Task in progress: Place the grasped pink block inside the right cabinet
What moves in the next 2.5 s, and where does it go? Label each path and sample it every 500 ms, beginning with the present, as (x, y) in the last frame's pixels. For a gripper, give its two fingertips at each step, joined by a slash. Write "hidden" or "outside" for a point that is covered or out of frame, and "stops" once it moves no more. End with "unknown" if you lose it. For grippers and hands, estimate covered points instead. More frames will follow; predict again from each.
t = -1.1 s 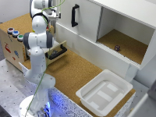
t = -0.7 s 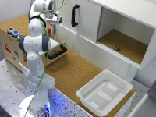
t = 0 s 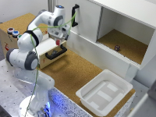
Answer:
pink block: (58, 42) (72, 51) (88, 56) (99, 54) (109, 51) (117, 52)
gripper: (61, 40)/(58, 39) (75, 49)/(72, 47) (89, 56)/(86, 54) (100, 54)/(97, 52) (111, 51)/(107, 50) (120, 53)/(117, 52)

